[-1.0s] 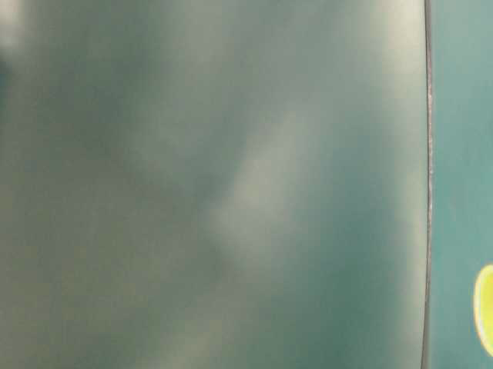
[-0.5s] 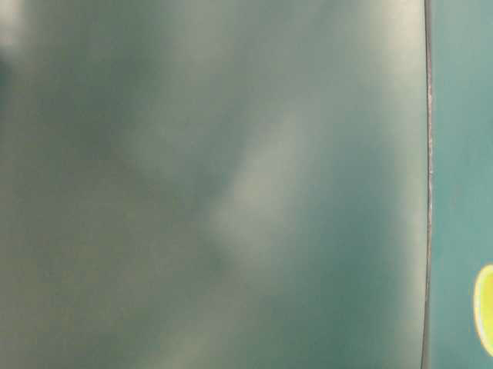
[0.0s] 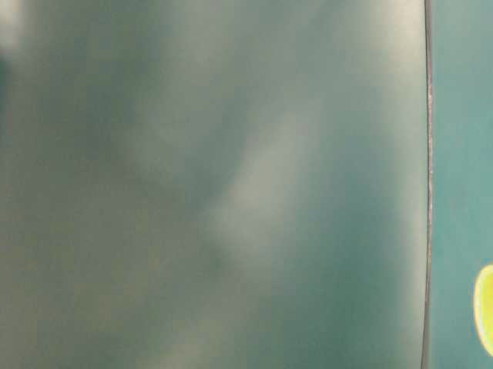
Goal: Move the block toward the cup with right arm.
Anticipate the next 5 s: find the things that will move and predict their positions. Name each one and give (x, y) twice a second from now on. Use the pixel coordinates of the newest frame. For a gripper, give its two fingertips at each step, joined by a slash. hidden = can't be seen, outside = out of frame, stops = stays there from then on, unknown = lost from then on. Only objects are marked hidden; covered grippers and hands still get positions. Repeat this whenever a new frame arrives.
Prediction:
orange block: hidden hidden hidden hidden hidden hidden hidden hidden (370, 1) (354, 69) (328, 182)
robot gripper: outside outside outside outside outside outside outside outside (370, 5)/(364, 0) (354, 75)/(350, 67) (327, 191)/(326, 179)

